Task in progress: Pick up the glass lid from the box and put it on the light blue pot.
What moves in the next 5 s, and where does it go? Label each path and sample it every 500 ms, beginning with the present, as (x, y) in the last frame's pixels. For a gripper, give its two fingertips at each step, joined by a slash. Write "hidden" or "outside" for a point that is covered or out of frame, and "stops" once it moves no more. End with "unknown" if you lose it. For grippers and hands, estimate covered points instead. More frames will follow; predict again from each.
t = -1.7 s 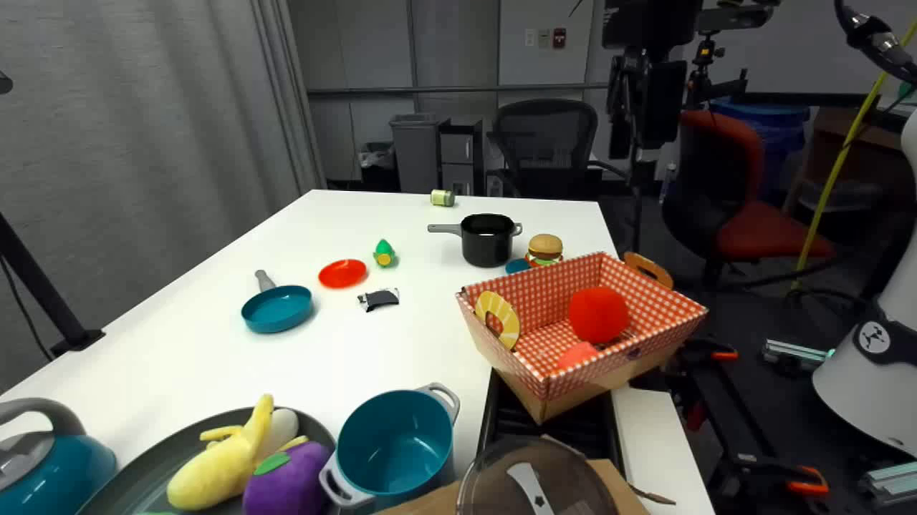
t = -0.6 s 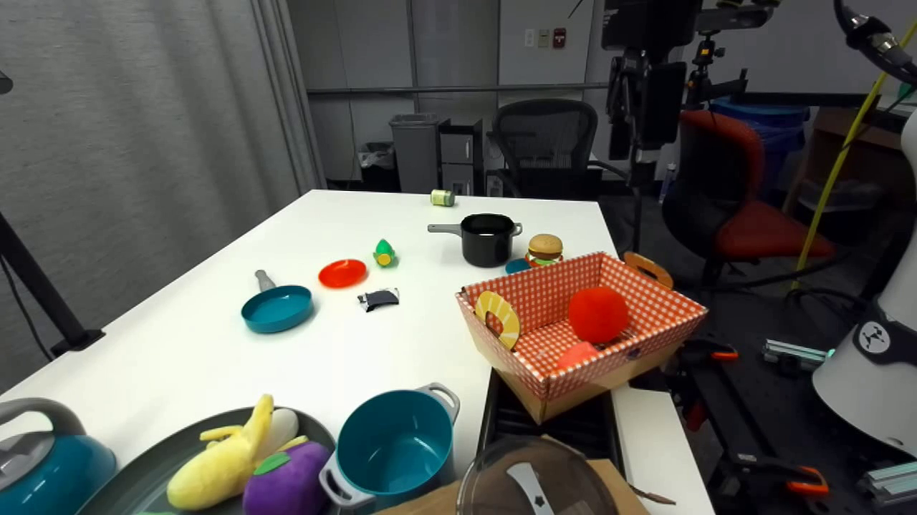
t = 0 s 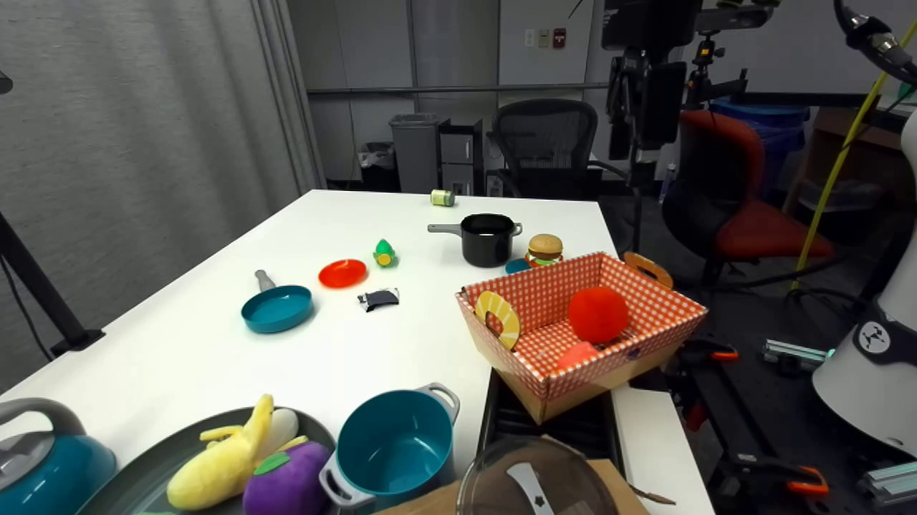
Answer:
gripper: (618, 159)/(638, 185) (617, 159)/(637, 186) (610, 150)/(630, 184) (579, 150)/(600, 189) (462, 200)/(469, 251) (364, 279)/(343, 358) (307, 316)/(258, 417) (326, 319)/(286, 415) (391, 360)/(374, 462) (457, 405)/outside (474, 418)/outside

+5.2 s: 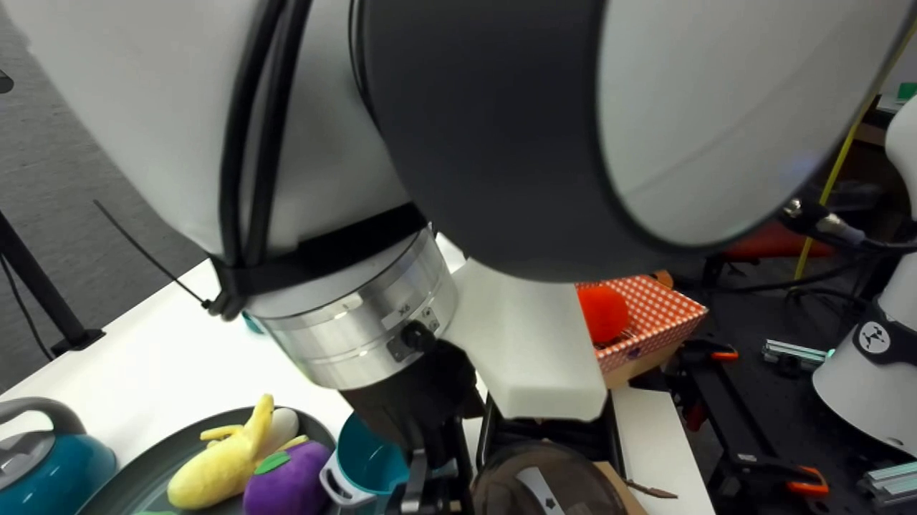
glass lid: (547, 508) (547, 508) (547, 508) hidden hidden hidden hidden (490, 436) (448, 319) (393, 245) (364, 295)
gripper: (475, 418)/outside (455, 413)/outside (490, 431)/outside (545, 476)/outside (567, 498)/outside (566, 501)/outside outside (550, 514)/outside (445, 307)/(402, 349) (391, 231)/(354, 264) (362, 299)/(334, 348)

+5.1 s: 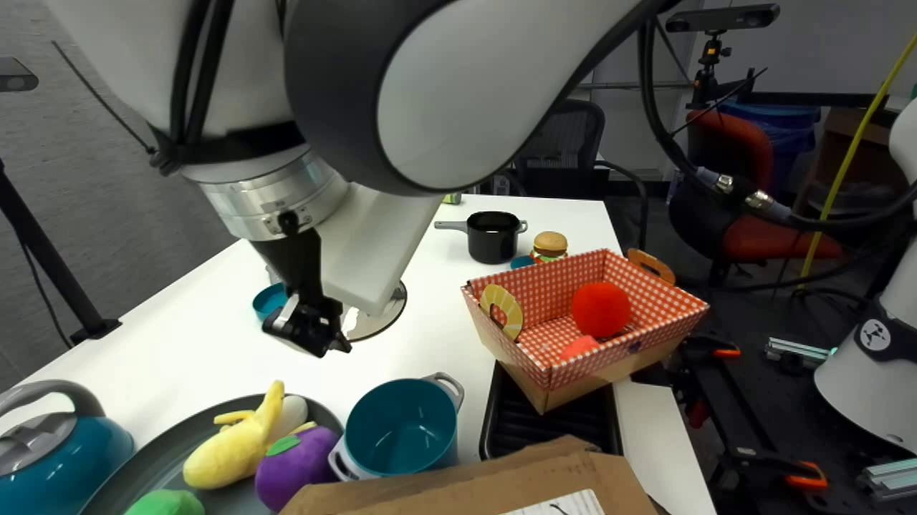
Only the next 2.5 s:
glass lid: (361, 305) (359, 338) (374, 372) (383, 389) (392, 405) (400, 421)
gripper: (361, 305)/(333, 356) (360, 337)/(337, 394) (377, 365)/(359, 430) (392, 396)/(376, 471) (402, 386)/(378, 496) (407, 380)/(384, 484)

